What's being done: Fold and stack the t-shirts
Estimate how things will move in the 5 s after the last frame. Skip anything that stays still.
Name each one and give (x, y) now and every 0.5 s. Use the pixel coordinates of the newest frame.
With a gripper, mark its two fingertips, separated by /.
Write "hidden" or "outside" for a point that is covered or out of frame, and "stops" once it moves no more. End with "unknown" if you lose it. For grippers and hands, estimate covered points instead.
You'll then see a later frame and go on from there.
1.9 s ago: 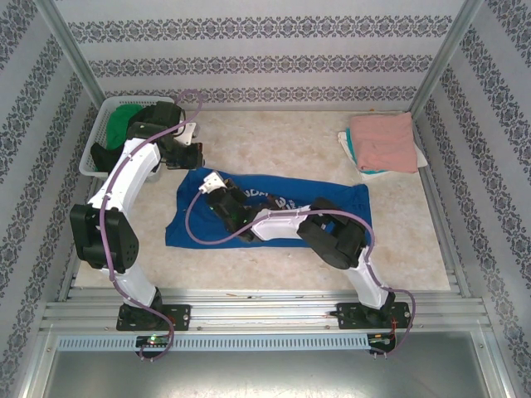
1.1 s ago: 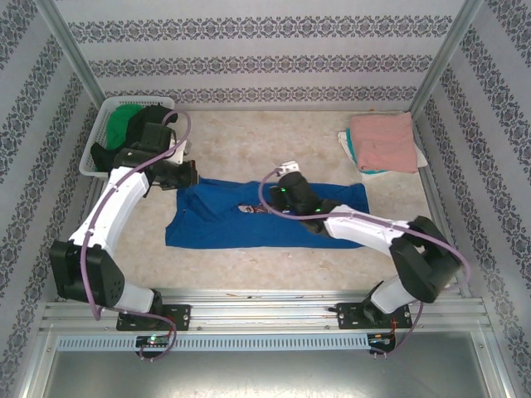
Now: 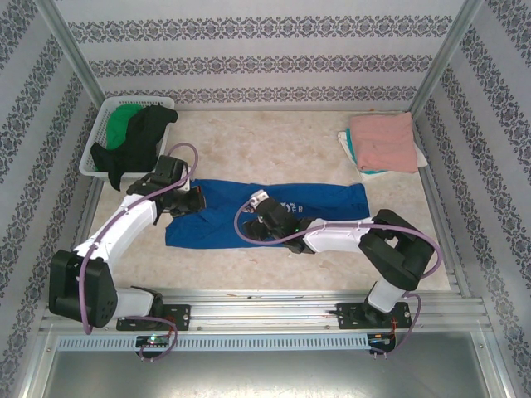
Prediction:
robot's left gripper: (202, 205)/(202, 205) (202, 203)/(202, 203) (203, 201)/(203, 201) (204, 200)/(204, 200) (204, 197)/(204, 197) (202, 196)/(202, 196) (202, 194)/(202, 194) (198, 216)/(198, 216) (192, 229)/(200, 227) (188, 207)/(201, 204) (190, 187)/(191, 186)
robot's right gripper: (247, 224)/(265, 213) (241, 222)/(259, 209) (238, 223)/(255, 209) (214, 231)/(229, 215) (216, 221)/(228, 211) (223, 205)/(223, 204) (228, 209)/(229, 209) (227, 223)/(228, 223) (236, 235)/(242, 225) (259, 220)/(275, 207) (276, 228)/(294, 219)

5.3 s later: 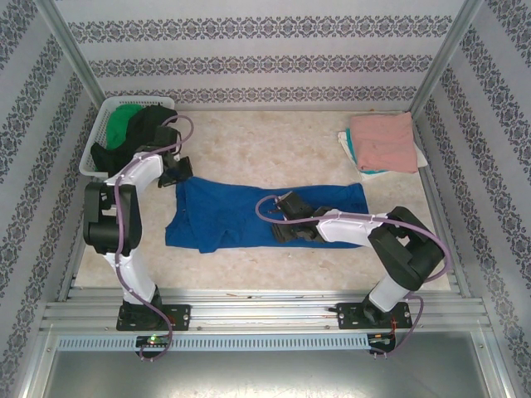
blue t-shirt: (267, 216) (267, 215) (267, 215) (267, 215) (267, 216) (267, 216) (267, 216) (267, 216) (267, 215) (270, 211) (274, 201)
robot's left gripper: (184, 177)/(184, 177) (182, 170)/(185, 169) (180, 174)/(188, 172) (203, 210)/(208, 208) (200, 210)/(205, 208) (198, 211)/(204, 209) (197, 212)/(203, 210) (197, 212)/(203, 210) (197, 198)/(204, 196) (220, 182)/(226, 180) (231, 141)/(245, 138)
robot's right gripper: (279, 231)/(297, 223) (280, 230)/(299, 222) (307, 195)/(328, 196) (334, 204)/(351, 210) (347, 199)/(364, 205) (355, 205)/(363, 209) (367, 197)/(367, 198) (369, 211)/(373, 212) (331, 195)/(347, 199) (311, 219)/(328, 221) (292, 228)/(310, 229)

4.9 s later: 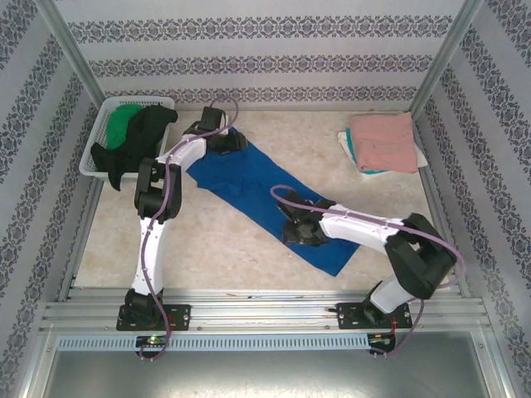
robot's left gripper: (232, 147)/(242, 144) (211, 146)/(234, 144) (227, 163)/(241, 158) (245, 142)/(262, 137) (212, 141)/(236, 135) (189, 161)/(207, 147) (197, 228)/(219, 223) (227, 270)/(250, 271) (227, 270)/(245, 270) (242, 271)/(258, 272) (243, 275)/(260, 274)
robot's right gripper: (290, 237)/(307, 238) (294, 210)/(312, 210) (277, 231)/(294, 229) (240, 236)/(259, 233) (279, 240)/(295, 239) (249, 259)/(264, 255) (271, 251)/(291, 248) (301, 263)/(320, 264) (302, 268)/(316, 269) stops

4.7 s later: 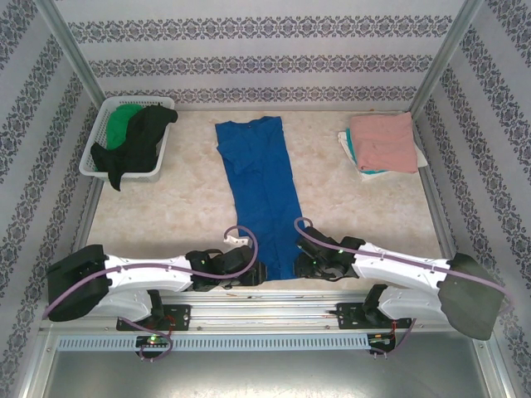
blue t-shirt: (265, 197) (265, 197) (265, 197) (265, 197) (263, 190) (258, 171) (260, 169) stops
robot's left gripper: (247, 273)/(262, 273) (240, 276)/(258, 276) (238, 276)/(253, 276) (251, 273)/(251, 273) (249, 259)/(249, 259) (238, 208)/(238, 208) (233, 173)/(233, 173) (229, 165)/(229, 165) (228, 167)/(228, 167) (225, 173)/(225, 173) (231, 207)/(231, 207)
robot's right gripper: (299, 270)/(310, 271) (301, 271)/(313, 271) (303, 270)/(312, 271) (307, 268)/(308, 268) (304, 249)/(305, 249) (299, 196)/(300, 196) (284, 158)/(284, 158) (279, 153)/(280, 153) (279, 149)/(280, 149) (284, 160)/(284, 160) (299, 198)/(299, 198)

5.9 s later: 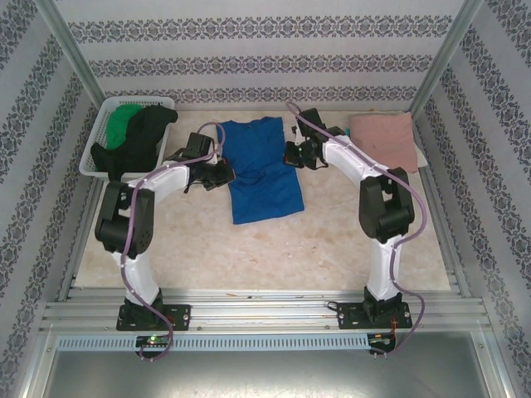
blue t-shirt: (260, 170) (260, 169) (260, 169) (260, 169) (259, 169) (258, 171) (256, 176) (255, 181) (253, 184) stops
robot's left gripper: (232, 178)/(233, 178) (230, 177)/(230, 177) (222, 167)/(228, 164) (248, 185)/(252, 185) (244, 177)/(248, 176) (230, 174)/(240, 172) (211, 200)/(227, 198) (214, 212)/(230, 210) (217, 220)/(226, 218) (204, 231)/(222, 226) (208, 236)/(220, 232)
robot's right gripper: (288, 162)/(288, 163) (284, 153)/(291, 155) (275, 161)/(286, 162) (279, 180)/(289, 183) (277, 189)/(289, 191) (273, 202)/(284, 203) (259, 223)/(270, 223) (267, 220)/(279, 220) (265, 234)/(277, 233) (276, 236)/(291, 236) (275, 237)/(288, 237)

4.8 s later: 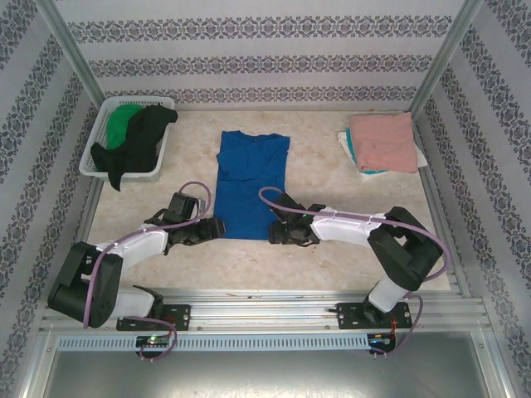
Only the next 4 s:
robot's left gripper: (207, 235)/(222, 231) (210, 235)/(218, 232) (223, 230)/(226, 228) (227, 228)/(229, 227) (223, 227)/(223, 227) (217, 230)/(217, 230) (218, 205)/(218, 205) (217, 172)/(218, 172) (211, 160)/(215, 157)
robot's right gripper: (274, 237)/(289, 236) (277, 237)/(288, 237) (278, 236)/(287, 236) (273, 232)/(276, 232) (283, 229)/(283, 229) (290, 229)/(291, 229) (284, 198)/(284, 198) (276, 158)/(277, 158) (270, 144)/(270, 144)

